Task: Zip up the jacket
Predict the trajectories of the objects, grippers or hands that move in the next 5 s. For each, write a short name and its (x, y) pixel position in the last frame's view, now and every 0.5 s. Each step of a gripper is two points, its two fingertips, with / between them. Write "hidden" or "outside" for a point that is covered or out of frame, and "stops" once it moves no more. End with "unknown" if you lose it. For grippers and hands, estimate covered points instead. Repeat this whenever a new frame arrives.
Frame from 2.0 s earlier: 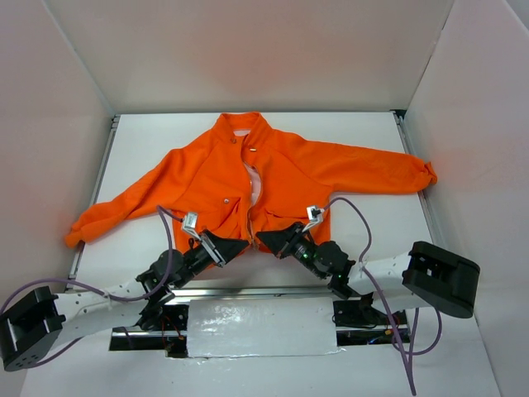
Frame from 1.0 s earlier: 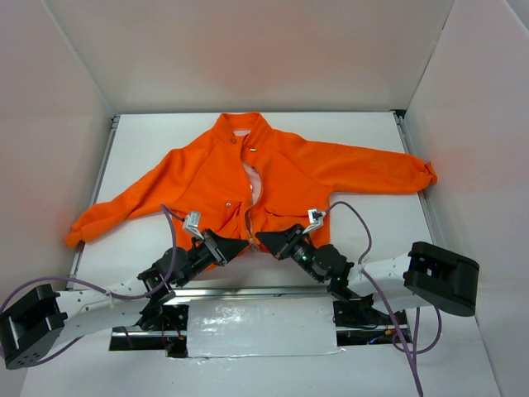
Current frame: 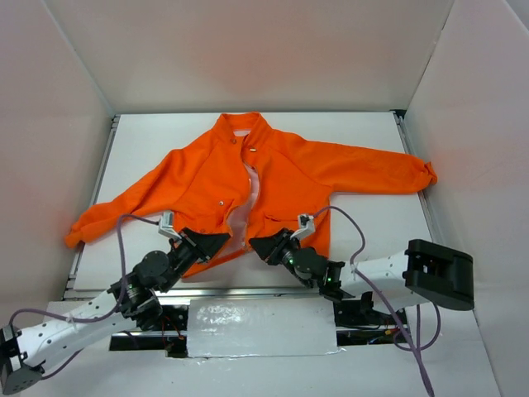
robot's left gripper: (228, 234)/(228, 234) (217, 237)/(217, 237) (217, 238)/(217, 238) (215, 238)/(215, 238) (214, 237)/(214, 237) (213, 238)/(213, 238) (214, 239)/(214, 239) (215, 240)/(215, 240) (216, 240)/(216, 240) stops
robot's right gripper: (250, 239)/(253, 240) (267, 257)/(285, 263) (261, 236)/(281, 240) (257, 243)/(276, 241) (254, 262)/(266, 249) (260, 262)/(267, 253) (254, 260)/(262, 251) (251, 263)/(259, 254) (257, 267)/(266, 259) (256, 263)/(265, 256) (265, 270)/(274, 263)

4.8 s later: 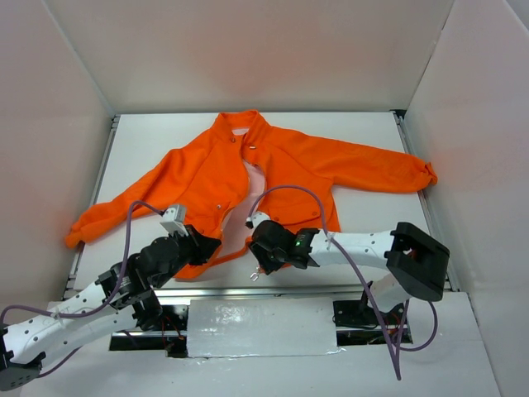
robot's left gripper: (219, 240)/(219, 240) (220, 240)/(220, 240) (221, 240)/(221, 240) (221, 240)/(221, 240) (220, 240)/(220, 240) (225, 240)/(225, 240) (237, 231)/(237, 231) (253, 236)/(253, 236) (253, 239)/(253, 239) (250, 238)/(250, 238) (249, 237)/(249, 237)
robot's right gripper: (262, 267)/(271, 260) (264, 270)/(274, 263) (263, 269)/(273, 261) (259, 268)/(267, 262) (254, 265)/(254, 265) (257, 259)/(257, 259) (270, 254)/(270, 254) (266, 251)/(266, 251) (264, 247)/(264, 247) stops

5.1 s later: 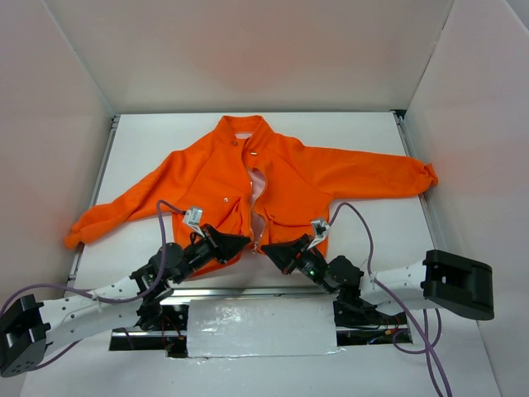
robot's left gripper: (249, 237)/(249, 237) (250, 238)/(250, 238) (251, 239)/(251, 239) (253, 240)/(253, 240) (254, 242)/(254, 242) (256, 253)/(256, 253) (251, 262)/(251, 262) stops
robot's right gripper: (262, 245)/(262, 245) (262, 245)/(262, 245) (264, 243)/(264, 243) (264, 241)/(264, 241) (267, 239)/(267, 239) (265, 246)/(265, 246) (258, 259)/(260, 257) (257, 261)/(264, 254) (259, 273)/(267, 263) (257, 287)/(267, 279) (249, 283)/(260, 277)

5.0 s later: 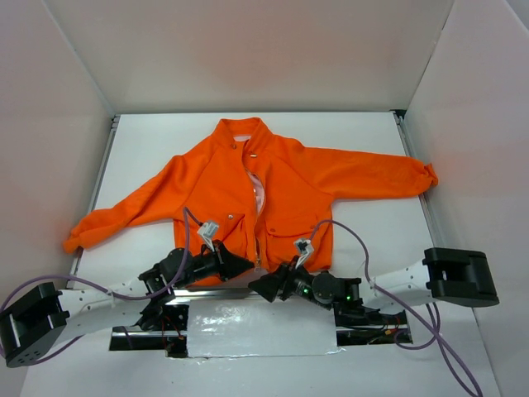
robot's right gripper: (249, 283)/(261, 277) (245, 277)/(256, 272) (248, 271)/(253, 269) (253, 269)/(253, 269) (252, 265)/(252, 265) (253, 263)/(253, 263) (258, 260)/(258, 260) (258, 258)/(258, 258) (255, 248)/(255, 248) (249, 209)/(249, 209) (248, 146)/(248, 146)

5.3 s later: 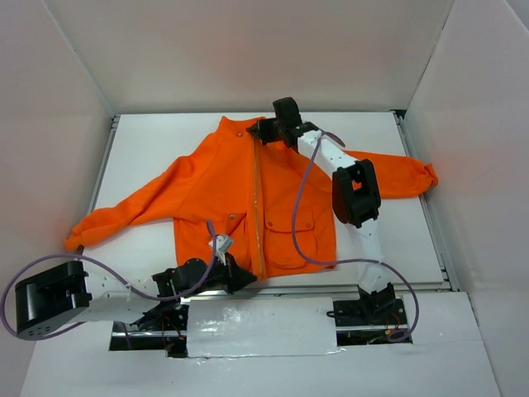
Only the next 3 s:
orange jacket: (253, 198) (258, 191) (263, 183) (264, 183) (263, 188) stops
robot's left gripper: (256, 276)/(256, 276) (253, 268)/(253, 268) (244, 263)/(244, 263) (246, 260)/(246, 260) (231, 271)/(248, 268) (193, 219)/(220, 210) (105, 181)/(135, 162)
robot's right gripper: (248, 130)/(248, 130) (258, 87)/(258, 87) (261, 80)/(261, 80) (264, 76)/(264, 76) (282, 40)/(285, 58) (313, 62)/(335, 74) (379, 191)/(408, 197)

